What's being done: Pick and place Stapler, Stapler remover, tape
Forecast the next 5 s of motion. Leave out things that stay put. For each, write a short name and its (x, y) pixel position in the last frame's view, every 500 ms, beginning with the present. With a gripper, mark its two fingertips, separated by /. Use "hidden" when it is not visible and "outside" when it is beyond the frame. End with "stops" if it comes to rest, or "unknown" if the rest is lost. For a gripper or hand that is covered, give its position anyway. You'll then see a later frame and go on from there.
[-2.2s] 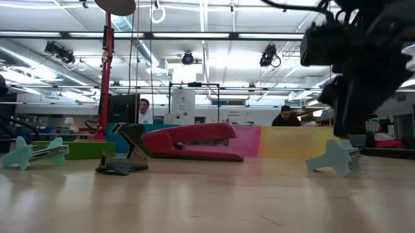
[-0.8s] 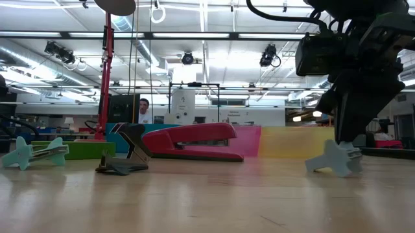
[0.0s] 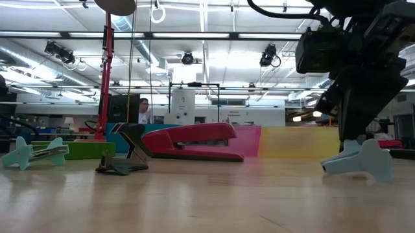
mint green staple remover: (360, 161) (336, 120) (275, 100) (248, 94) (243, 85) (236, 57) (234, 72) (229, 103) (229, 116) (231, 121) hidden
robot's right gripper: (347, 139)/(347, 139) (328, 107)/(328, 107) (282, 93)/(282, 93) (256, 90)/(256, 90) (249, 77)/(249, 77) (243, 48)/(243, 48) (242, 64)/(242, 64) (233, 98)/(233, 98) (234, 109)/(234, 109) (235, 113)/(235, 113) (236, 127)/(236, 127)

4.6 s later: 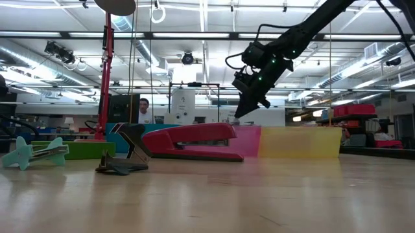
robot's right gripper: (235, 117)/(235, 117) (236, 127)/(236, 127) (235, 127)/(238, 127) (246, 93)/(249, 96) (264, 71)/(266, 74) (259, 62)/(260, 65) (281, 77)/(278, 81) (322, 74)/(313, 80) (398, 64)/(371, 72) outside outside

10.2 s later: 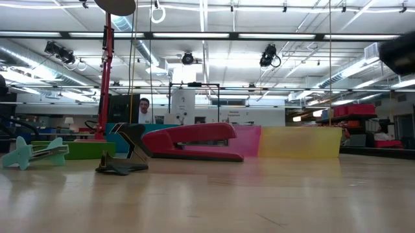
red tape roll: hidden hidden hidden (304, 5) (285, 0) (262, 2) (239, 4) (228, 4) (220, 3) (221, 0) (216, 1)
robot's right gripper: outside (400, 87)/(379, 91) (320, 40)/(311, 43) (288, 11)/(285, 15) outside outside (239, 3)/(239, 5) (222, 8)/(223, 10) (221, 0)/(222, 3) outside outside

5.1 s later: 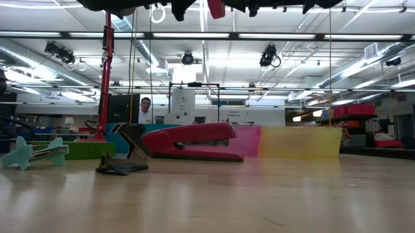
red tape roll: (215, 1) (215, 2) (215, 2) (215, 2) (211, 14) (206, 30) (200, 45) (196, 53) (193, 60) (183, 72) (170, 85)
robot's left gripper: outside outside outside outside outside outside (205, 33)/(204, 27) (199, 51)/(200, 48) (197, 56)/(198, 53) (187, 70)/(188, 67) (177, 82)/(178, 79)
robot's right gripper: outside outside/(217, 2) outside/(217, 2) outside/(217, 2) outside/(218, 3) outside/(227, 7) (230, 20)/(231, 26) (238, 14)/(238, 15) outside (286, 6)/(286, 6) (306, 8)/(306, 8)

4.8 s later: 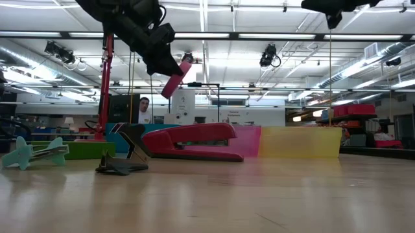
red tape roll: (176, 80) (162, 93) (154, 116) hidden hidden hidden hidden hidden hidden hidden hidden
robot's left gripper: (181, 77)/(182, 74) (169, 92)/(171, 90) (162, 116)/(165, 115) (162, 127)/(165, 125) (161, 136)/(164, 134) (161, 135)/(167, 133) (167, 115)/(172, 112) (176, 83)/(178, 77) (172, 76)/(172, 69) (149, 61)/(141, 51) (106, 65)/(93, 52)

